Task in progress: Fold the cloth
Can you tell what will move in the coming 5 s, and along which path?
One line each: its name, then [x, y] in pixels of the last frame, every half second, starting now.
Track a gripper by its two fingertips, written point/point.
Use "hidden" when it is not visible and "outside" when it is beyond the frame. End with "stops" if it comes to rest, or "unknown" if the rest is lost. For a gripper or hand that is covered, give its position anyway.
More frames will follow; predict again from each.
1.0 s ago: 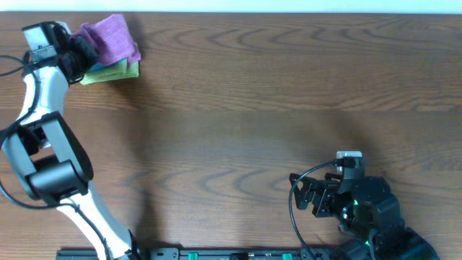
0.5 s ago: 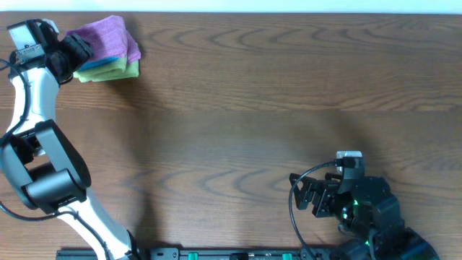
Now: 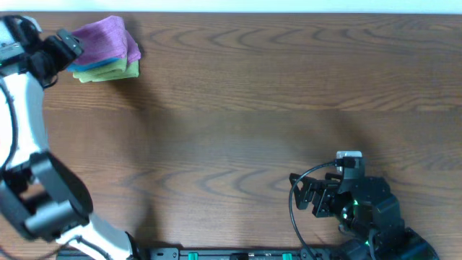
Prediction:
robot's left gripper: [55, 63]/[80, 42] [86, 77]/[113, 57] [129, 80]/[159, 70] [135, 120]/[168, 121] [120, 180]/[156, 180] [117, 185]/[153, 186] stops
robot's right gripper: [291, 176]/[324, 176] [291, 176]/[324, 176] [291, 176]/[324, 176] [291, 176]/[324, 176] [291, 176]/[324, 176] [291, 176]/[324, 176] [291, 176]/[324, 176] [311, 174]/[347, 175] [320, 180]/[357, 177] stops

